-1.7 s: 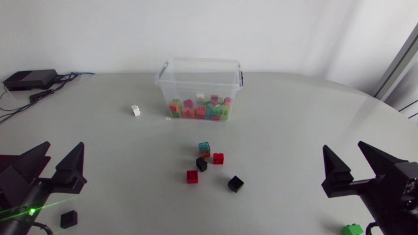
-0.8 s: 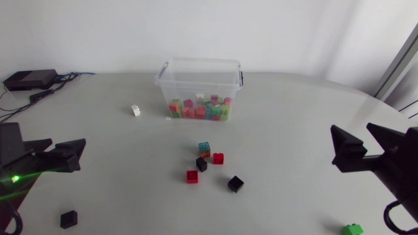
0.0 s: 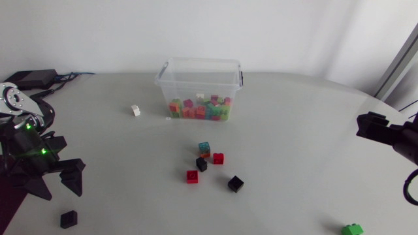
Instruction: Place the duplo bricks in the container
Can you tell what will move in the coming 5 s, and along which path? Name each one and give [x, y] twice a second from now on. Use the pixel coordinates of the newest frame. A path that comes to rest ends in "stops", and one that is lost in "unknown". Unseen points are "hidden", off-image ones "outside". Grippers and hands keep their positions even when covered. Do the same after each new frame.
black duplo brick: [69, 219] [69, 219] [67, 219] [75, 200] [86, 161] [94, 121] [104, 100] [115, 90] [123, 82] [127, 81] [130, 79]
robot's left gripper: [64, 195] [64, 219] [68, 219] [75, 199] [86, 154] [91, 124] [102, 106] [114, 93] [121, 85] [126, 84] [128, 83]
robot's right gripper: [374, 127] [377, 129] [389, 131] [388, 156] [367, 185] [355, 198] [354, 221] [355, 232] [351, 225] [352, 226] [355, 231]

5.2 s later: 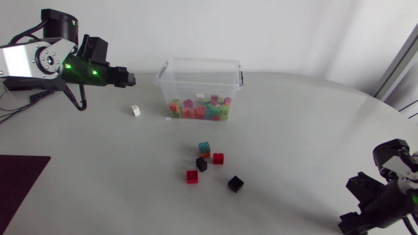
black duplo brick: [131, 78] [137, 66] [164, 63] [182, 55] [182, 99] stops
green duplo brick: hidden [347, 198] [306, 149] [278, 116] [250, 83] [230, 69] [225, 76] [215, 97] [210, 106] stops
robot's left gripper: [128, 82] [134, 70] [161, 67] [175, 57] [147, 52] [125, 61] [124, 81] [126, 91] [130, 98] [130, 102] [131, 105]
robot's right gripper: [355, 231] [349, 197] [308, 148] [280, 114] [254, 81] [234, 67] [224, 63] [226, 67] [232, 82] [234, 89] [241, 97]

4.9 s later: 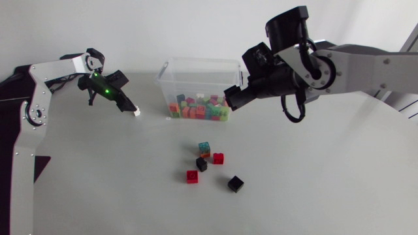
white duplo brick: [136, 111] [136, 111] [139, 109] [152, 88] [165, 67] [176, 61] [183, 76] [191, 91] [196, 101] stops
black duplo brick: [236, 184] [236, 184] [236, 184] [236, 184] [236, 184] [236, 184] [235, 185] [234, 186] [235, 180] [239, 164] [242, 148]
robot's left gripper: [131, 105] [132, 107] [137, 111] [121, 77] [148, 62] [176, 63] [180, 75] [162, 77] [167, 149] [181, 175] [191, 176]
robot's right gripper: [240, 94] [244, 103] [242, 116] [237, 121] [237, 129] [242, 157] [242, 179] [240, 188] [239, 184] [240, 161] [243, 146]

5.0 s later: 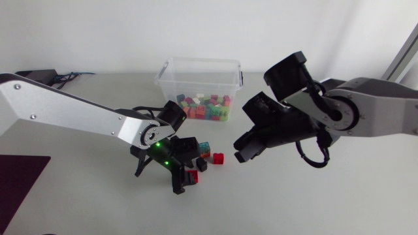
black duplo brick: [242, 148] [232, 119] [222, 91] hidden hidden hidden hidden hidden hidden hidden hidden
red duplo brick: [192, 177] [188, 151] [184, 126] [183, 101] [184, 78] [185, 64] [186, 79] [185, 102] stops
red duplo brick: [218, 159] [218, 159] [218, 159] [218, 159] [218, 159] [218, 159] [218, 159] hidden [220, 158] [230, 154] [239, 149]
robot's left gripper: [191, 176] [185, 169] [182, 126] [182, 101] [182, 75] [183, 69] [182, 65] [172, 64] [157, 99] [173, 138] [188, 152]
robot's right gripper: [243, 146] [230, 112] [222, 87] [224, 69] [222, 69] [229, 82] [230, 136] [224, 158] [222, 156] [223, 158] [229, 160]

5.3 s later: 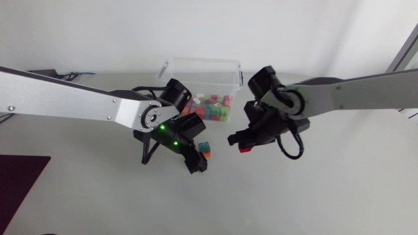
red duplo brick: [245, 147] [260, 128] [254, 109] [234, 89] [217, 77] [210, 92] [208, 96] hidden hidden hidden hidden
narrow black duplo brick: [201, 164] [204, 163] [201, 156] [194, 145] [188, 129] [185, 96] [185, 70] hidden hidden hidden hidden
teal and orange duplo stack: [204, 149] [204, 149] [204, 149] [204, 149] [204, 149] [204, 149] [204, 149] [204, 149] [204, 149] [204, 149] [206, 133]
robot's left gripper: [197, 157] [199, 163] [198, 164] [194, 150] [182, 131] [178, 97] [178, 69] [186, 64] [180, 65] [147, 61] [134, 64]
robot's right gripper: [246, 148] [266, 122] [263, 100] [237, 86] [219, 72] [218, 72] [221, 99] [218, 133] [209, 145] [205, 149] [205, 152]

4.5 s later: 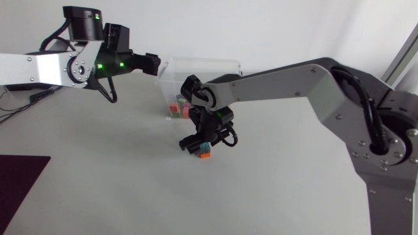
teal and orange duplo stack: [204, 149] [206, 133] [208, 116] [210, 99] hidden hidden hidden [217, 97] stops
robot's left gripper: [147, 61] [134, 64] [117, 80] [104, 107] [100, 118] [95, 122] [88, 129] [76, 130] [67, 135] [61, 140] [65, 146]
robot's right gripper: [205, 149] [205, 152] [210, 125] [210, 87] [217, 64] [206, 67] [230, 54] [282, 60] [333, 85] [365, 109] [360, 133]

